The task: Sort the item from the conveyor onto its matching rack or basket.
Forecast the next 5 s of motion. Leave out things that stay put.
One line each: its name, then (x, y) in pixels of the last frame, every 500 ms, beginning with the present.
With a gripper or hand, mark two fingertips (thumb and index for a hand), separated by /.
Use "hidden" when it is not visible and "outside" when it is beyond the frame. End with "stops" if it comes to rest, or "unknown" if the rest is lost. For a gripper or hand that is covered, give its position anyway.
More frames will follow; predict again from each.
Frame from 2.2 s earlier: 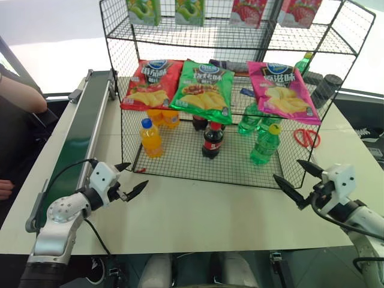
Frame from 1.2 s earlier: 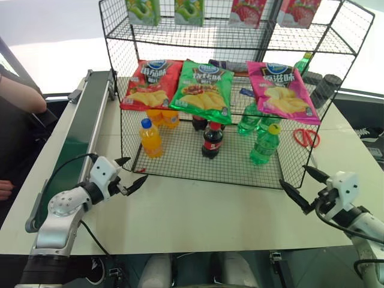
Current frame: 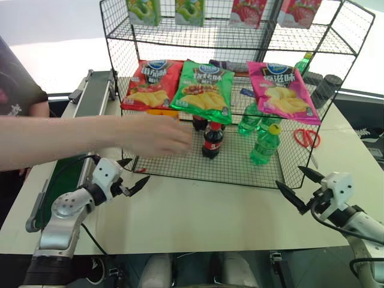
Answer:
green soda bottle with yellow cap: (265, 145) (265, 145) (263, 146) (252, 153) (170, 130) (75, 79) (83, 71) (90, 62) (86, 72) (81, 82) (76, 93)
left gripper: (133, 158)/(151, 175) (134, 158)/(151, 175) (135, 158)/(152, 175) (135, 159)/(152, 175) (135, 158)/(153, 175) (121, 156)/(140, 170) (83, 157)/(107, 161) (44, 157)/(74, 153) (43, 158)/(72, 152) (41, 160)/(70, 153) (41, 161)/(70, 154)
right gripper: (275, 181)/(298, 166) (272, 178)/(294, 164) (272, 177)/(294, 163) (272, 178)/(295, 164) (272, 178)/(295, 164) (261, 178)/(283, 163) (233, 182)/(252, 163) (206, 185)/(221, 163) (194, 195)/(207, 169) (187, 204)/(199, 175) (184, 206)/(195, 177)
hand on the left: (182, 127)/(193, 130) (264, 132)/(281, 137) (266, 129)/(286, 130) (260, 135)/(282, 136) (163, 104)/(182, 107) (46, 43)/(64, 35) (52, 42)/(64, 34) (59, 41)/(64, 34) outside outside outside
hand on the right: (20, 175)/(26, 179) outside outside outside outside (25, 168)/(35, 170) (26, 167)/(35, 170) (26, 166)/(35, 170) (17, 164)/(25, 170) (6, 163)/(14, 171) (0, 157)/(3, 170)

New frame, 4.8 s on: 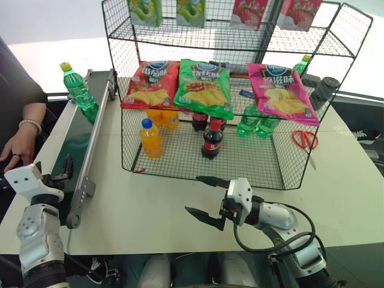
green soda bottle with yellow cap: (78, 88) (73, 100) (67, 115) (60, 128) (52, 148) (46, 153) (115, 138) (184, 155) (198, 159) (215, 158) (252, 152)
left gripper: (40, 161)/(69, 154) (43, 161)/(72, 154) (47, 160)/(76, 152) (46, 160)/(76, 152) (43, 158)/(73, 152) (46, 155)/(69, 150) (112, 145)/(134, 149) (178, 154)/(194, 174) (191, 157)/(205, 180) (190, 158)/(204, 181) (182, 157)/(195, 179)
right gripper: (184, 207)/(196, 178) (184, 205)/(194, 175) (181, 205)/(190, 174) (179, 208)/(186, 175) (178, 208)/(185, 175) (177, 210)/(184, 177) (188, 191)/(198, 162) (187, 173)/(199, 148) (189, 171)/(202, 150) (204, 166)/(220, 152) (239, 153)/(260, 148)
hand on the right: (1, 160)/(5, 171) (0, 153)/(0, 169) outside outside outside outside outside outside outside (7, 158)/(17, 172) (9, 163)/(20, 173)

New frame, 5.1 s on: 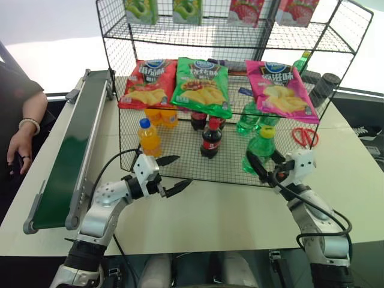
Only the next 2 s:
green soda bottle with yellow cap: (259, 151) (265, 148) (269, 143) stops
left gripper: (180, 157)/(193, 179) (184, 155)/(197, 179) (184, 155)/(197, 180) (177, 156)/(191, 179) (151, 157)/(167, 175)
right gripper: (247, 151)/(268, 148) (254, 145)/(276, 146) (258, 141)/(280, 142) (258, 150)/(283, 146) (256, 172)/(281, 160)
hand on the right: (10, 164)/(21, 173) (14, 160)/(26, 170) stops

